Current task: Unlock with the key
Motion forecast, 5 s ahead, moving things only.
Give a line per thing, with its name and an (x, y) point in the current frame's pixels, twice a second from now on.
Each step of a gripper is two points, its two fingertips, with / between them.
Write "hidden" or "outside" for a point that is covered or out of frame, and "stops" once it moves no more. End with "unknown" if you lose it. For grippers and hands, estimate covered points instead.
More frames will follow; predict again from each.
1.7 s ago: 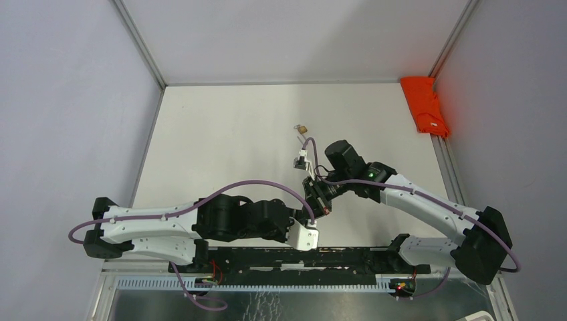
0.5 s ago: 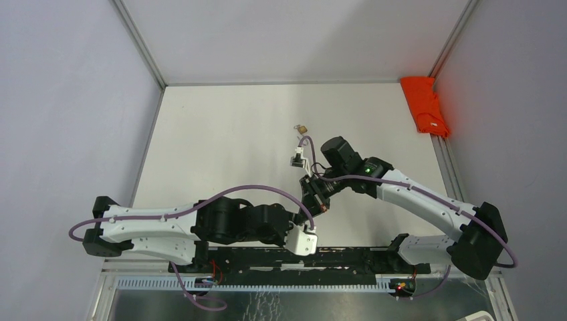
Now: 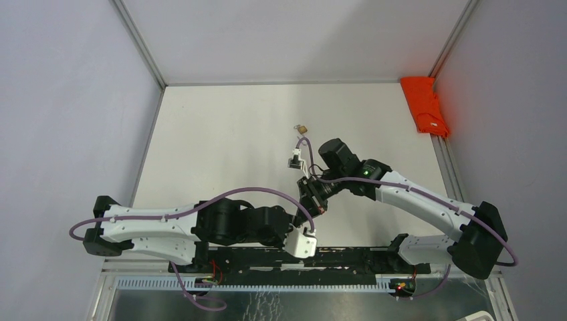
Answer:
robot's right gripper: (294, 223)/(294, 223) (293, 222)/(293, 222) (299, 223)/(299, 223) (299, 222)/(299, 222) (300, 217)/(300, 217) (300, 211)/(300, 211) (302, 222)/(302, 222) stops

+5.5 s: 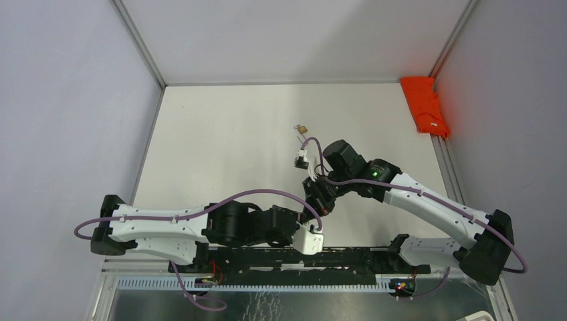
robot's left gripper: (293, 213)/(292, 224) (293, 213)/(291, 224) (293, 213)/(291, 224) (292, 213)/(290, 224) (292, 213)/(291, 223) (292, 212)/(291, 222) (292, 208)/(291, 218) (292, 206)/(291, 216) (291, 206)/(290, 216) (302, 202)/(302, 213) (295, 185)/(300, 194)
robot's right gripper: (301, 220)/(301, 220) (300, 220)/(300, 220) (300, 221)/(300, 221) (300, 221)/(300, 221) (299, 220)/(299, 220) (298, 219)/(298, 219) (298, 214)/(298, 214) (297, 212)/(297, 212) (292, 201)/(292, 201) (294, 195)/(294, 195) (309, 183)/(309, 183)

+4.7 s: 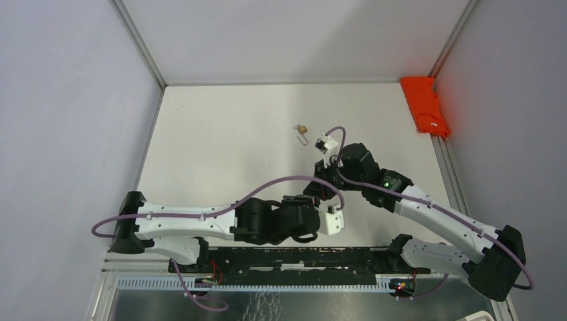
brass padlock: hidden hidden (302, 176) (301, 167) (276, 154) (249, 145) (247, 150) (245, 149) (250, 151) (259, 151) (268, 150)
small silver keys: hidden hidden (317, 151) hidden hidden (309, 187) hidden hidden hidden (297, 142) hidden
robot's left gripper: (302, 197)/(304, 207) (291, 177)/(298, 185) (300, 174)/(307, 182) (299, 161)/(308, 166) (284, 147)/(294, 152) (246, 143)/(256, 145) (244, 146)/(255, 149) (242, 146)/(252, 148) (242, 146)/(252, 148) (258, 149)/(268, 152) (267, 146)/(276, 150)
robot's right gripper: (303, 192)/(303, 192) (314, 170)/(314, 170) (317, 143)/(317, 143) (306, 149)/(306, 149) (312, 149)/(313, 148) (310, 195)/(317, 190) (306, 182)/(310, 179) (309, 184)/(310, 183) (308, 182)/(308, 182) (300, 128)/(300, 128) (304, 126)/(304, 126)

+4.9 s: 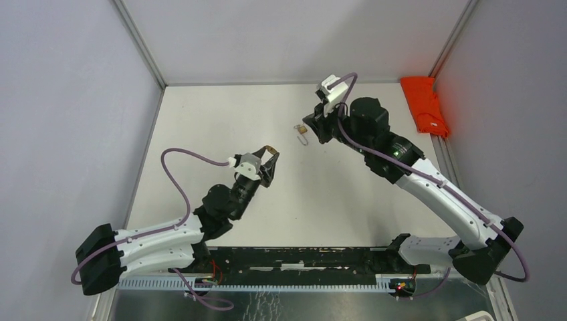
brass padlock: (270, 150) (256, 147) (253, 148) (259, 150) (258, 148) (254, 148) (249, 149) stops
robot's left gripper: (269, 147)/(278, 151) (253, 144)/(263, 147) (251, 145)/(261, 148) (257, 146)/(266, 150) (256, 145)/(265, 149) (249, 144)/(259, 147) (246, 145)/(256, 148) stops
robot's right gripper: (305, 118)/(305, 118) (304, 192)/(304, 192) (299, 194)/(299, 194) (306, 197)/(306, 197) (308, 201)/(312, 200) (304, 197)/(308, 192) (308, 204)/(311, 198) (305, 203)/(308, 197) (303, 202)/(306, 196) (304, 200)/(305, 197) (304, 194)/(304, 194)

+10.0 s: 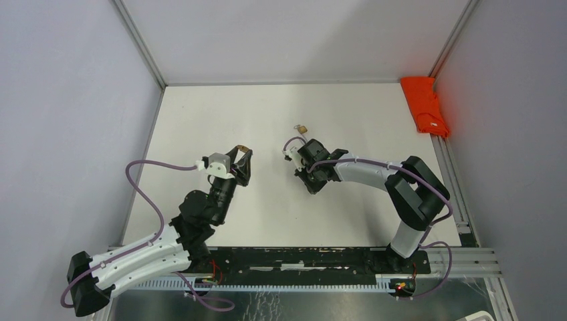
brass padlock: (243, 149) (243, 149) (244, 149) (248, 151) (254, 152) (267, 155) (284, 170) (292, 190) (294, 191) (294, 190) (288, 187)
small silver keys: hidden hidden hidden hidden (298, 177) (293, 173) (295, 175) (300, 188) (301, 191) (299, 195) (299, 196)
robot's left gripper: (241, 146)/(250, 149) (241, 146)/(250, 149) (242, 147)/(252, 149) (244, 147)/(254, 150) (254, 150)/(263, 153) (262, 151)/(269, 155) (283, 161)/(290, 164) (292, 185)/(297, 186) (295, 185)/(300, 186) (297, 185)/(301, 186) (283, 176)/(289, 177)
robot's right gripper: (310, 190)/(310, 190) (309, 192)/(312, 189) (311, 193)/(314, 191) (312, 188)/(312, 188) (301, 178)/(301, 178) (298, 174)/(298, 174) (298, 177)/(298, 177) (304, 192)/(304, 192) (304, 194)/(304, 194) (303, 192)/(305, 191) (301, 190)/(304, 188)

